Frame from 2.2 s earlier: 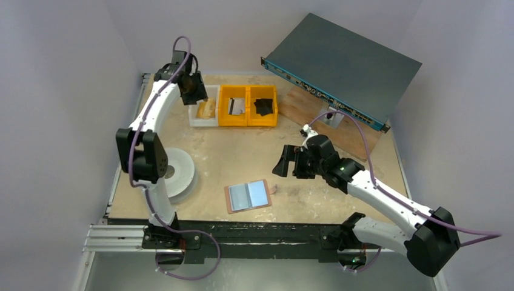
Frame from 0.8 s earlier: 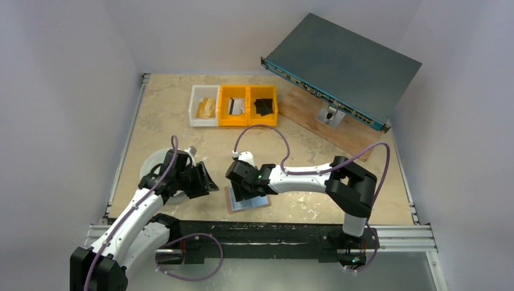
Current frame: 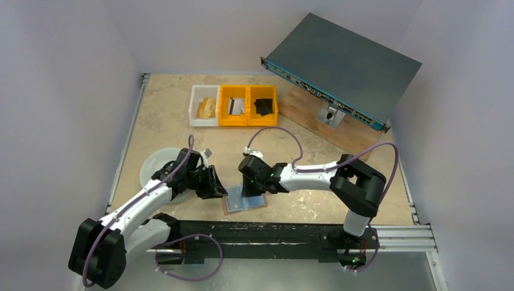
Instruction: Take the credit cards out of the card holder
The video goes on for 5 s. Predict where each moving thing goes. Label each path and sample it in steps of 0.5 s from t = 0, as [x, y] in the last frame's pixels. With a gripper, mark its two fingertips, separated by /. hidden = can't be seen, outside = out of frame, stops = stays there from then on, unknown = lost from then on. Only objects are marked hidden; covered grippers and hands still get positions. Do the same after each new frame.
robot's left gripper: [223, 195]/[227, 193] [227, 201]/[231, 199] [233, 199]/[236, 198] [236, 198]/[237, 198] [241, 194]/[243, 193] [251, 194]/[260, 192] [243, 186]/[254, 184] [213, 188]/[224, 183] [212, 194]/[222, 189] [220, 195]/[227, 192] [225, 198]/[231, 195]
robot's right gripper: [243, 195]/[244, 194] [241, 195]/[241, 195] [241, 195]/[241, 195] [241, 195]/[245, 195] [244, 182]/[252, 182] [253, 180]/[260, 180] [254, 179]/[262, 179] [235, 192]/[244, 190] [234, 196]/[243, 193] [238, 195]/[241, 195] [237, 196]/[238, 196]

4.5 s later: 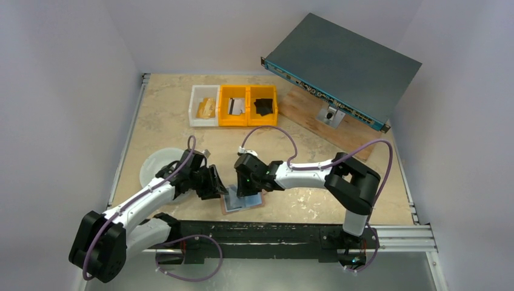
robot's left gripper: [220, 195]/[227, 192] [225, 197]/[231, 195] [228, 196]/[234, 194] [234, 197]/[235, 196] [233, 192]/[234, 192] [241, 191]/[246, 190] [251, 189]/[258, 188] [246, 186]/[258, 184] [230, 179]/[239, 177] [220, 192]/[221, 191] [222, 193]/[222, 193]
robot's right gripper: [238, 195]/[241, 195] [237, 196]/[238, 196] [237, 196]/[238, 196] [238, 195]/[239, 195] [239, 184]/[244, 184] [249, 184]/[255, 184] [257, 183]/[262, 184] [259, 183]/[265, 183] [247, 186]/[252, 186] [234, 194]/[239, 193] [231, 194]/[236, 194]

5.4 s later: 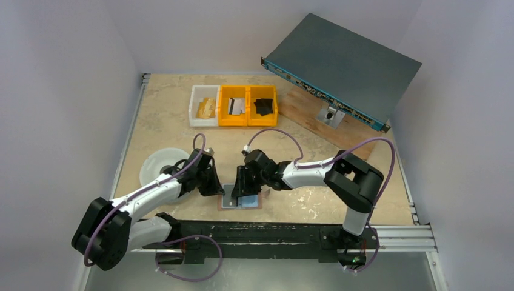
black credit card: [230, 195] [233, 195] [236, 195] [239, 195] [239, 195] [241, 195] [245, 193] [246, 193] [254, 187] [257, 180] [257, 175]
robot's left gripper: [223, 192]/[224, 192] [224, 192]/[224, 192] [229, 194]/[230, 194] [232, 194]/[233, 193] [232, 194]/[233, 193] [231, 193]/[232, 193] [231, 193]/[232, 193] [231, 193]/[232, 193] [230, 193]/[231, 193] [228, 189]/[230, 188] [226, 177]/[241, 173]
robot's right gripper: [232, 195]/[238, 195] [234, 194]/[240, 194] [234, 194]/[239, 195] [240, 193]/[245, 194] [244, 193]/[246, 194] [246, 193]/[247, 194] [249, 191]/[251, 192] [248, 192]/[249, 192] [257, 185]/[257, 185] [260, 179]/[261, 179] [260, 174]/[261, 174]

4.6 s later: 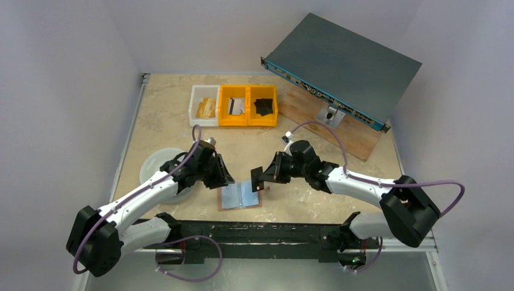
black credit card: [257, 179] [257, 174] [252, 170] [253, 169] [258, 163] [262, 134] [262, 110] [262, 102] [263, 105] stops
robot's left gripper: [227, 183]/[233, 181] [228, 176]/[242, 172] [243, 171]/[251, 169] [248, 171]/[251, 170] [254, 167]/[254, 167] [258, 133]/[258, 133] [261, 110]/[261, 110] [260, 101]/[261, 101] [257, 104]/[261, 101] [253, 100]/[262, 93] [242, 113]/[252, 105]
robot's right gripper: [260, 178]/[260, 178] [260, 172]/[261, 172] [256, 169]/[256, 169] [255, 167]/[255, 168] [255, 166]/[260, 168] [268, 154]/[282, 158] [288, 156]/[303, 161] [298, 159]/[313, 164] [299, 160]/[314, 166] [298, 160]/[314, 165] [288, 159]/[305, 164]

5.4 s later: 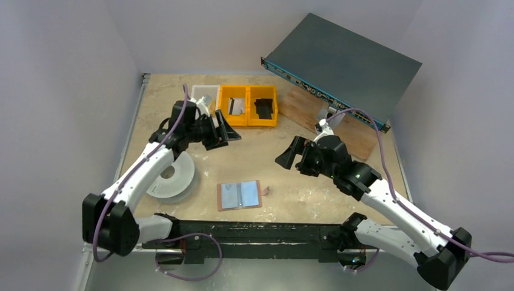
robot's left gripper: [228, 143]/[240, 137] [212, 181]/[226, 176] [208, 189]/[220, 183] [206, 195]/[218, 188] [210, 196]/[221, 190] [221, 199]/[228, 196] [228, 196]/[230, 195] [228, 195]/[228, 195] [229, 191]/[230, 191] [236, 189]/[239, 188] [245, 190]/[254, 187]
robot's right gripper: [276, 159]/[296, 164] [256, 179]/[275, 179] [232, 189]/[245, 187] [226, 194]/[238, 191] [234, 193]/[235, 193] [235, 193]/[236, 193] [235, 193]/[236, 193] [237, 192]/[242, 192] [239, 184]/[248, 184] [246, 179]/[256, 179] [252, 179]/[261, 179]

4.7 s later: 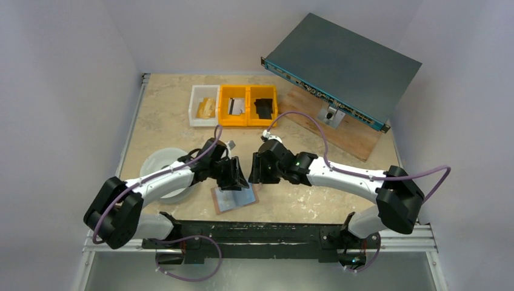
robot's left gripper: [241, 188]/[248, 186] [244, 190]/[256, 186] [233, 181]/[246, 177] [229, 182]/[241, 177] [222, 181]/[234, 175] [218, 185]/[230, 179] [202, 185]/[216, 176] [208, 183]/[220, 175] [219, 192]/[227, 187] [224, 197]/[231, 193] [221, 196]/[227, 193]
robot's right gripper: [250, 179]/[260, 179] [252, 180]/[262, 180] [248, 182]/[257, 182] [239, 182]/[248, 180] [231, 190]/[238, 188] [230, 189]/[238, 187] [224, 196]/[235, 191] [227, 198]/[231, 197] [232, 198]/[233, 197] stops

